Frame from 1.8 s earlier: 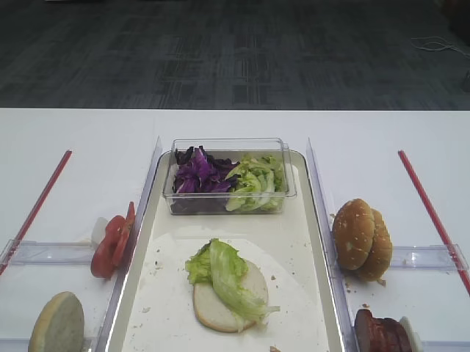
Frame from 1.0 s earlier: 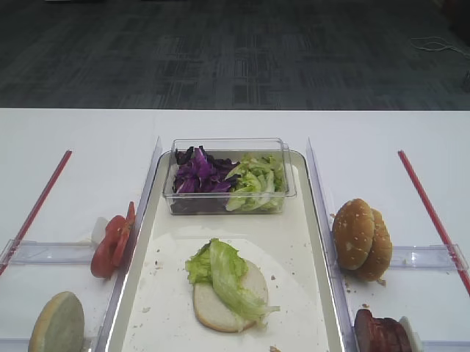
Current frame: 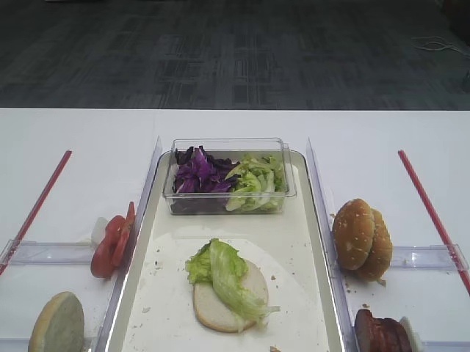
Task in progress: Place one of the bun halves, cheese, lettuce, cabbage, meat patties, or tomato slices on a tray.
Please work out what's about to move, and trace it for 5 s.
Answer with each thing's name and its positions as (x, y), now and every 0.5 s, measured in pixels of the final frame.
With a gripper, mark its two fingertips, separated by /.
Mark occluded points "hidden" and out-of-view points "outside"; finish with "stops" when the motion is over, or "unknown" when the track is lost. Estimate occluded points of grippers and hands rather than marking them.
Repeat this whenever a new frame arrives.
black robot gripper: outside outside outside outside outside outside (383, 340)/(433, 337) (339, 317)/(383, 312) (345, 328)/(380, 323) (356, 336)/(383, 332) (363, 329)/(383, 327)

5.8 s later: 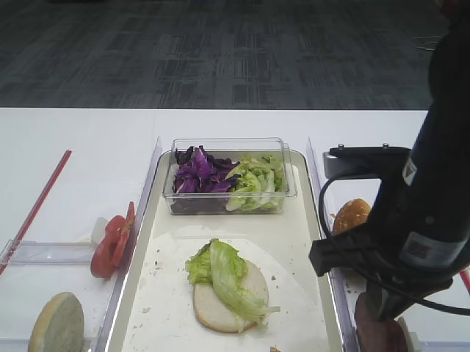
round reddish meat patty: (372, 320) (370, 309) (368, 297) (346, 263) (322, 250) (284, 245) (246, 239) (223, 247) (218, 262) (220, 276) (223, 290)
black robot gripper: (375, 318)/(382, 320) (372, 304)/(379, 305) (369, 289)/(376, 291) (346, 253)/(351, 256) (319, 241)/(324, 243) (283, 235)/(288, 237) (247, 228)/(252, 231) (226, 234)/(231, 238) (222, 247)/(227, 251) (224, 260)/(229, 265) (227, 274)/(234, 279)

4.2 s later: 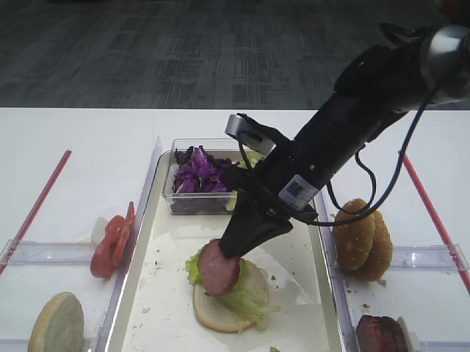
round reddish meat patty: (219, 268) (222, 284) (224, 290) stops
black robot gripper: (222, 252)/(228, 257) (225, 268)/(231, 273) (229, 275)/(241, 279) (233, 277)/(254, 281) (246, 259)/(270, 261) (257, 230)/(282, 230) (275, 204)/(300, 203) (301, 201)/(328, 197) (323, 194)/(350, 190) (368, 182)/(393, 179) (401, 180)/(425, 177)

